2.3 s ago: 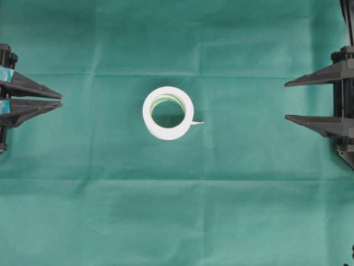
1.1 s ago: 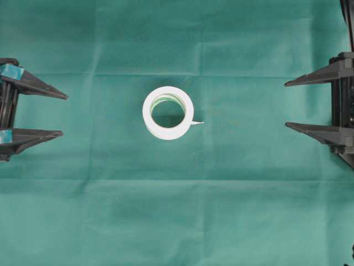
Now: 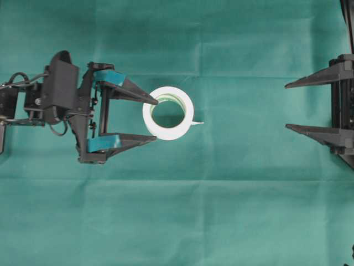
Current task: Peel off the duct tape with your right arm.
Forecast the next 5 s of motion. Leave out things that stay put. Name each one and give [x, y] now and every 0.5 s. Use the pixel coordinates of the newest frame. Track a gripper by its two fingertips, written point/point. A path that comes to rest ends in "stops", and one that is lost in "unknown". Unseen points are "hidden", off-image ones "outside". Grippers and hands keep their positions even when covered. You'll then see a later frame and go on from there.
white duct tape roll: [168, 113] [168, 113] [168, 113] [168, 113] [168, 113] [168, 113] [168, 113] [166, 113] [163, 110] [164, 99] [165, 95]
robot's left gripper: [159, 99]/[156, 144] [164, 102]/[163, 144] [167, 110]/[165, 149] [168, 109]/[166, 146] [170, 115]/[169, 149] [172, 118]/[171, 151] [175, 120]/[174, 152] [173, 132]/[173, 139] [173, 130]/[172, 138] [175, 120]/[175, 129] [177, 116]/[176, 126]

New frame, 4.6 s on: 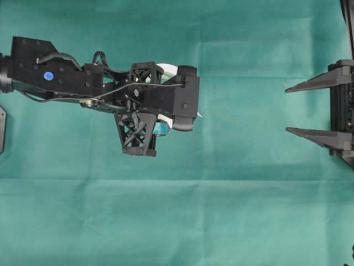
robot's left gripper: [175, 119]/[174, 128] [177, 116]/[176, 125] [177, 116]/[176, 126] [177, 119]/[176, 129] [177, 119]/[176, 129] [177, 120]/[176, 129] [177, 120]/[176, 129] [177, 119]/[176, 128] [177, 121]/[176, 130] [178, 123]/[177, 132] [180, 127]/[178, 137]
robot's right gripper: [290, 134]/[286, 90] [280, 136]/[276, 94] [241, 140]/[237, 100] [212, 142]/[208, 102] [199, 137]/[197, 98] [197, 127]/[196, 105] [196, 117]/[195, 113] [195, 113]/[195, 110] [201, 110]/[201, 109] [205, 106]/[205, 106] [205, 106]/[205, 106]

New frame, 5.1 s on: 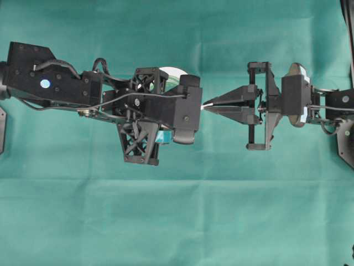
white duct tape roll: [169, 101] [167, 109] [165, 126] [170, 152] [182, 180] [189, 196] [194, 216] [191, 229] [191, 219] [193, 186] [192, 139]
robot's left gripper: [179, 128]/[178, 138] [174, 139]/[173, 148] [172, 153]/[169, 162] [173, 186]/[169, 196] [184, 214]/[178, 223] [186, 234]/[179, 243] [189, 245]/[180, 251] [180, 263]/outside [182, 253]/[173, 258] [189, 212]/[181, 219] [191, 167]/[186, 176]
robot's right gripper: [206, 106]/[206, 106] [208, 104]/[208, 104] [209, 102]/[209, 102] [210, 99]/[210, 99] [209, 98]/[209, 98] [210, 97]/[210, 97] [210, 97]/[210, 96] [210, 91]/[210, 91] [210, 92]/[210, 91] [217, 90]/[217, 90] [220, 93]/[220, 93]

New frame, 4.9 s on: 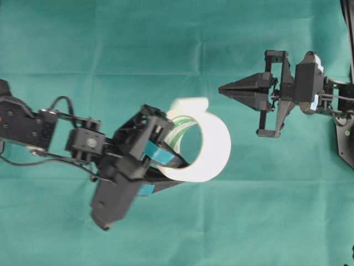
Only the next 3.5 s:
white duct tape roll: [195, 146] [184, 113] [179, 101] [179, 102] [179, 103] [179, 103] [177, 101] [176, 88]
robot's left gripper: [192, 171]/[186, 180] [186, 142]/[183, 153] [183, 130]/[181, 141] [182, 130]/[180, 141] [182, 131]/[180, 143] [182, 131]/[180, 142] [180, 130]/[178, 141] [181, 120]/[180, 132]
robot's right gripper: [220, 93]/[220, 93] [220, 93]/[220, 93] [213, 104]/[214, 88] [192, 110]/[194, 77] [178, 106]/[181, 75] [171, 96]/[172, 81] [170, 88]/[170, 88] [174, 90]/[174, 90]

